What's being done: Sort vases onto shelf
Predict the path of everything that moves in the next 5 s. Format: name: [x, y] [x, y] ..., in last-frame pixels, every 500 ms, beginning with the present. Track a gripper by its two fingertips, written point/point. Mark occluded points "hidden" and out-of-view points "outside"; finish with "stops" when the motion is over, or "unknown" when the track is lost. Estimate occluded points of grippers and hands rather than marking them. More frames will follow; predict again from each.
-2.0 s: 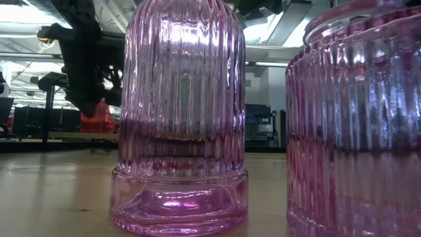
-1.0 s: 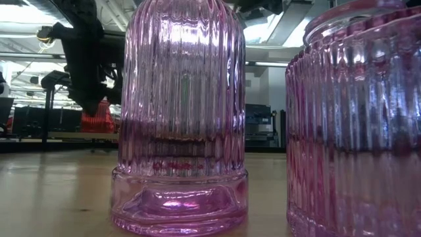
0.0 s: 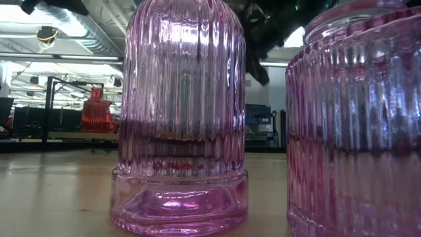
left gripper: [86, 15]/[89, 13] [71, 15]/[74, 13] [71, 15]/[74, 13] [71, 15]/[74, 13] [71, 15]/[74, 13] [71, 16]/[74, 13] [69, 18]/[72, 16] [73, 30]/[77, 28] [84, 25]/[88, 22] [86, 23]/[90, 20] outside
right gripper: [209, 86]/[222, 89] [201, 111]/[209, 113] [208, 117]/[214, 118] [209, 117]/[215, 118] [209, 102]/[216, 104] outside outside outside outside outside outside

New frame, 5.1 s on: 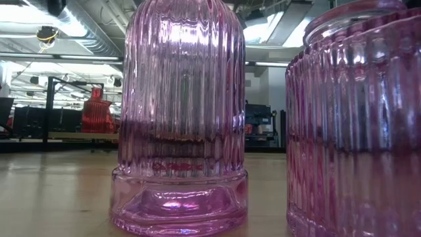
tall red ribbed vase: hidden [287, 116] [229, 115] hidden hidden hidden hidden hidden hidden hidden hidden
left gripper: outside outside [132, 11]/[157, 5] [158, 36]/[187, 26] [166, 43]/[196, 36] [171, 46]/[196, 40] [174, 46]/[196, 41] [174, 46]/[196, 41] [174, 46]/[195, 41] [167, 44]/[188, 39] [138, 45]/[159, 40]
right gripper: outside [288, 67]/[308, 68] [222, 78]/[241, 79] [201, 72]/[220, 74] [186, 66]/[206, 68] [183, 63]/[203, 65] [185, 66]/[205, 68] [184, 66]/[205, 68] [184, 62]/[209, 65] [192, 48]/[217, 52] [214, 31]/[232, 36]

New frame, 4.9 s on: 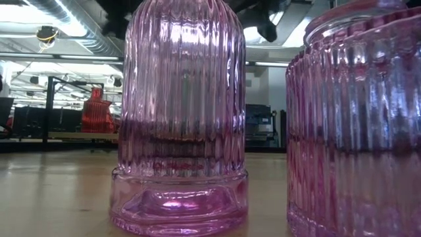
tall red ribbed vase: hidden [103, 76] [91, 103] [85, 105] [79, 107] [78, 107] stops
left gripper: [150, 41]/[171, 36] [91, 63]/[112, 55] [81, 88]/[102, 81] [76, 89]/[98, 85] [71, 90]/[94, 88] [70, 91]/[93, 89] [69, 91]/[92, 90] [67, 92]/[91, 90] [67, 92]/[91, 90] [65, 95]/[89, 93] [65, 95]/[89, 93]
right gripper: [210, 32]/[230, 36] [228, 28]/[239, 33] [238, 30]/[244, 39] stops

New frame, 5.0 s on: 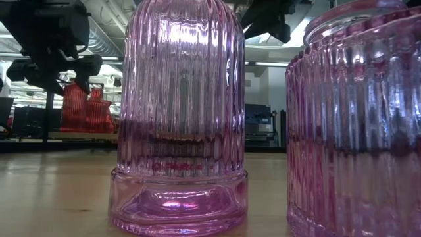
left gripper: [65, 95]/[89, 93] [66, 92]/[91, 90] [66, 89]/[92, 87] [72, 77]/[96, 75] [73, 69]/[87, 68] [53, 85]/[59, 84] [50, 96]/[55, 95] [60, 98]/[64, 97] [68, 96]/[72, 96] stops

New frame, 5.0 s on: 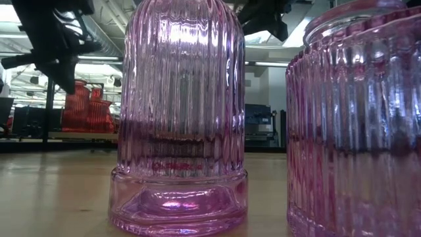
left gripper: [70, 95]/[74, 94] [62, 43]/[71, 41] [69, 31]/[93, 21] [76, 38]/[100, 28] [77, 39]/[100, 28] [77, 39]/[101, 28] [77, 39]/[101, 28] [87, 25]/[107, 14] [91, 19]/[114, 11] [88, 25]/[116, 20] [110, 16]/[142, 9]
right gripper: [237, 23]/[243, 35] [236, 21]/[241, 33] [238, 10]/[253, 19] [267, 11]/[286, 19] [265, 5]/[281, 14] outside [250, 22]/[266, 33] [258, 31]/[271, 41] [266, 39]/[276, 45] [271, 42]/[278, 44] [289, 59]/[296, 58]

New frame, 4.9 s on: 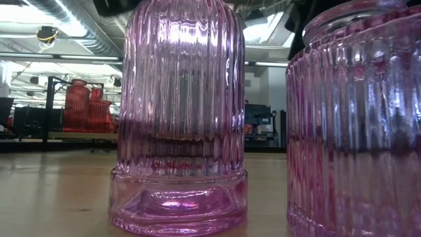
tall pink ribbed vase: [181, 113] [181, 113] [181, 113] [173, 114] [165, 114] [161, 109] [103, 135] [20, 138] hidden hidden hidden
left gripper: [105, 16]/[133, 11] [130, 13]/[178, 3] [132, 20]/[197, 13] outside outside [112, 26]/[155, 10] [107, 61]/[147, 55] [24, 82]/[49, 68] outside outside outside

